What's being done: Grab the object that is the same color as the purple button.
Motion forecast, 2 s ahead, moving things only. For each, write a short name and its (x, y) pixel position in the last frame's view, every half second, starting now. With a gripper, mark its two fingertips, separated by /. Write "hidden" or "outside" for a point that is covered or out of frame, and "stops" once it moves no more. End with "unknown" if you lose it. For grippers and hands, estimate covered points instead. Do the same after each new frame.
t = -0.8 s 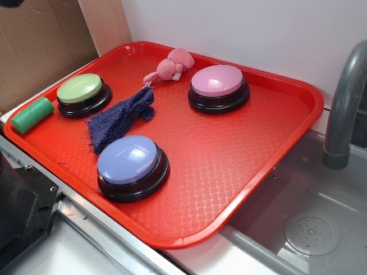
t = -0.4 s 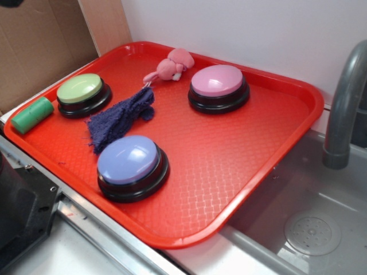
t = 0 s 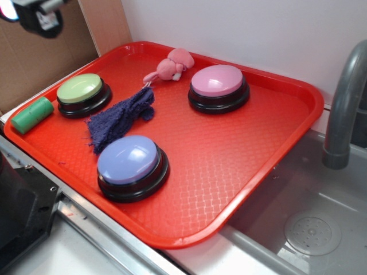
robot's right gripper: (23, 25)/(55, 37) (80, 59)/(112, 74) (111, 94)/(142, 109) (115, 117)/(139, 127) (117, 121)/(133, 127)

